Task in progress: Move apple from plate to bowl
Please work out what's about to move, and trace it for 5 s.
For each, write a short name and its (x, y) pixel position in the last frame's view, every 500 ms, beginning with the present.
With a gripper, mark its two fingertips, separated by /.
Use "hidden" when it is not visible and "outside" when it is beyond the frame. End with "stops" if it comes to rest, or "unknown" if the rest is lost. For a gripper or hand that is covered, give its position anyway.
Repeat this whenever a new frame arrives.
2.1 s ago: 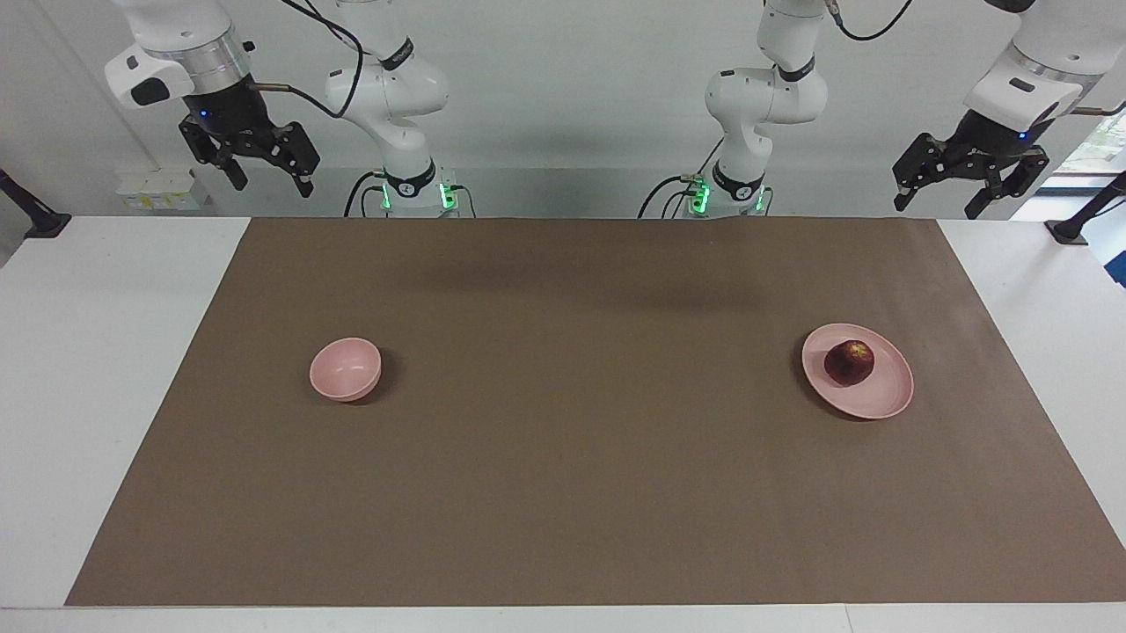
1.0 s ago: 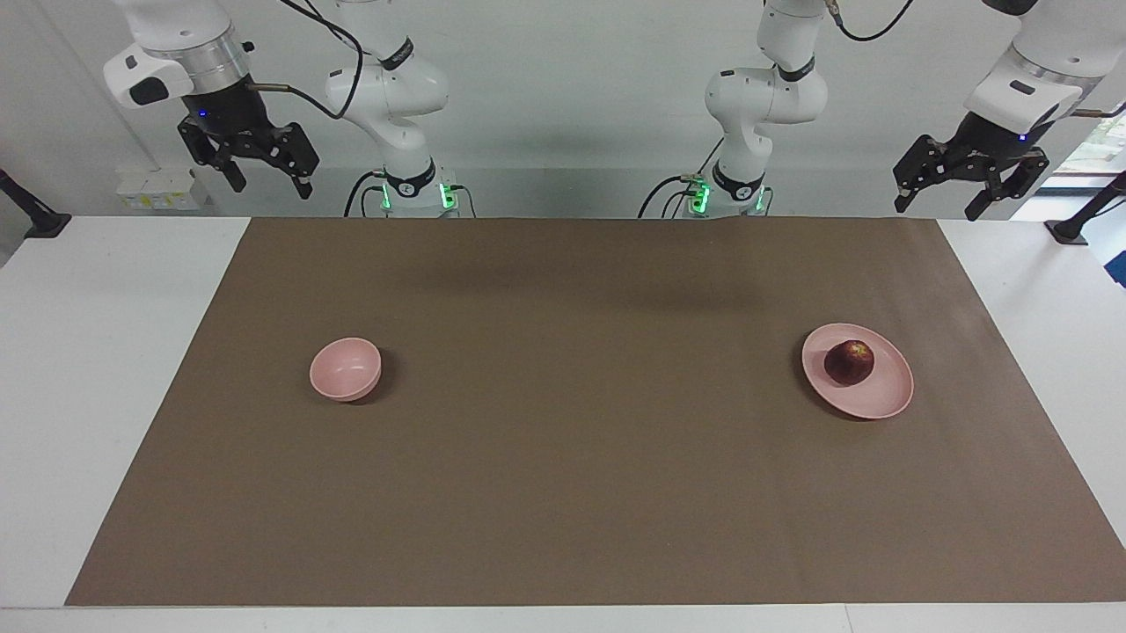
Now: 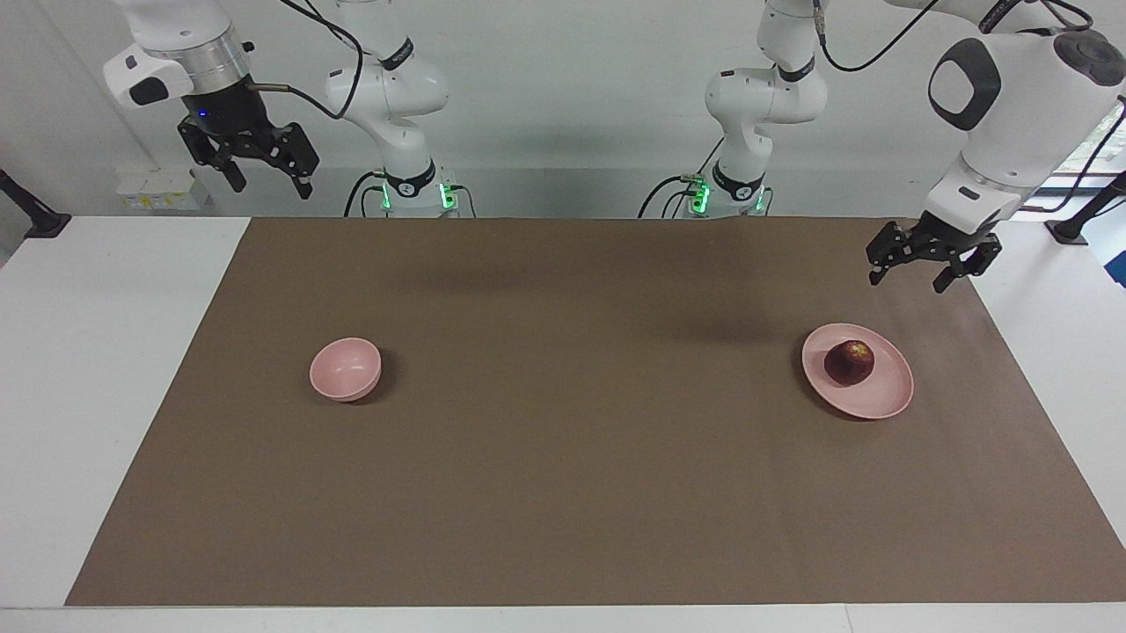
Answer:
dark red apple: (850, 360) (850, 360) (851, 361) (853, 363) (855, 355) (816, 340) (742, 326) (677, 307) (632, 287) (608, 278) (600, 282)
robot's left gripper: (875, 282)/(935, 289) (849, 330)/(902, 335) (829, 358)/(879, 362) (839, 362)/(874, 364) (847, 357)/(883, 360) (811, 331)/(843, 339) (742, 321)/(767, 334) (671, 295)/(690, 314) (624, 266)/(640, 288) (601, 263)/(618, 285) (595, 268)/(614, 290)
robot's right gripper: (243, 187)/(305, 194) (243, 187)/(305, 194) (243, 187)/(305, 194) (243, 187)/(305, 194) (243, 187)/(305, 194) (247, 188)/(309, 194) (291, 222)/(351, 220) (408, 250)/(457, 255) (508, 263)/(540, 285) (547, 264)/(559, 300) (568, 269)/(577, 309)

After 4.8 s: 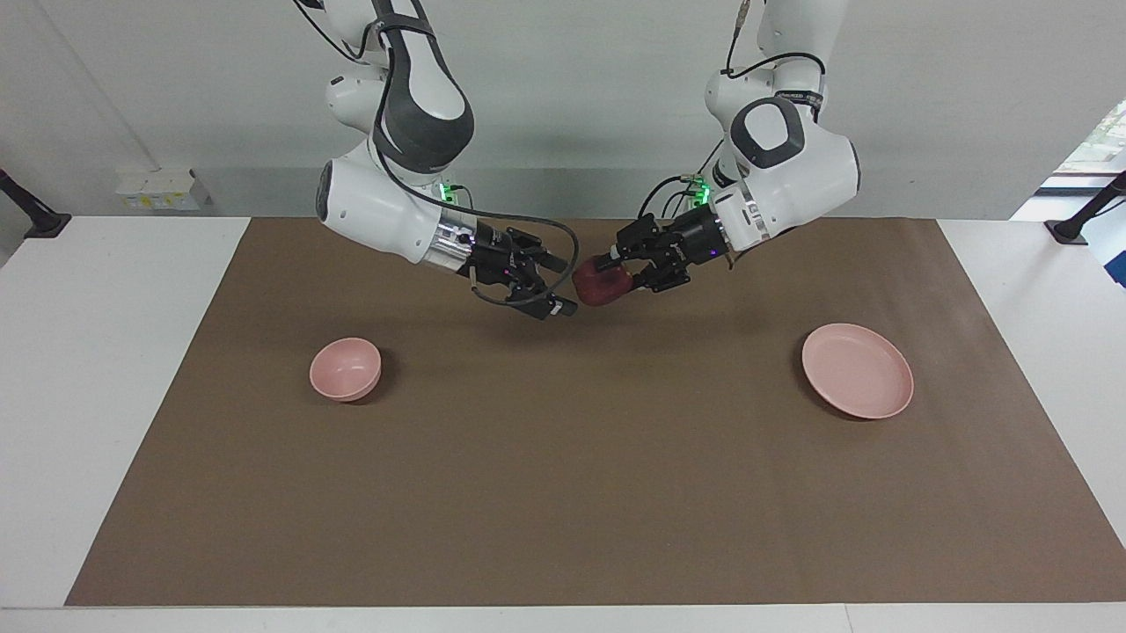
dark red apple: (602, 281) (598, 283) (594, 280) (588, 279) (558, 287) (469, 305) (357, 328) (345, 353) (341, 364) stops
robot's left gripper: (599, 267)/(617, 289) (594, 269)/(612, 291) (580, 267)/(599, 289) (579, 268)/(599, 289) (580, 259)/(608, 289) (610, 284)/(655, 311) (689, 309)/(741, 327) (757, 299)/(817, 311) (814, 231)/(882, 241) (820, 229)/(887, 239) (839, 231)/(907, 238)
robot's right gripper: (564, 269)/(573, 308) (575, 265)/(586, 304) (586, 265)/(596, 297) (586, 267)/(595, 296) (564, 278)/(573, 307) (459, 295)/(482, 312) (343, 319)/(376, 330) (339, 345)/(371, 356) (332, 353)/(363, 365) (327, 354)/(366, 369) (310, 340)/(356, 354)

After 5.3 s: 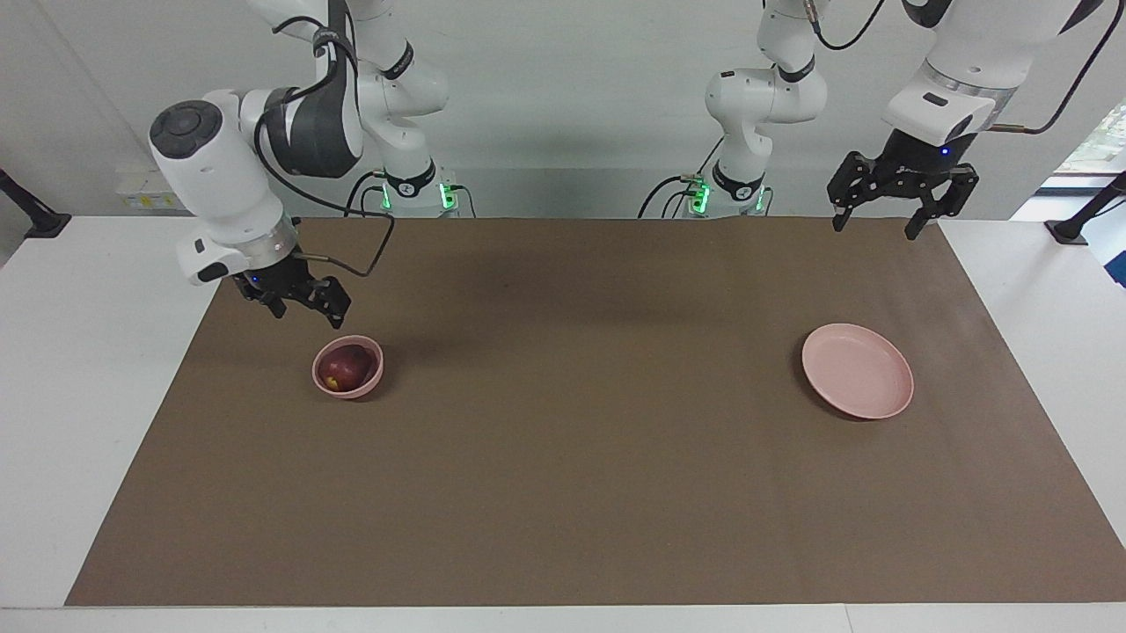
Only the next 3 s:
robot's left gripper: (841, 227)/(908, 234) (848, 225)/(915, 231) (865, 226)/(931, 231) (865, 226)/(931, 231) (865, 226)/(930, 231) (864, 226)/(930, 230) (861, 203)/(925, 206)
robot's right gripper: (284, 313)/(337, 323) (263, 224)/(323, 230) (257, 170)/(322, 172) (255, 167)/(318, 169) (254, 170)/(317, 172) (247, 176)/(309, 179) (247, 176)/(310, 179)

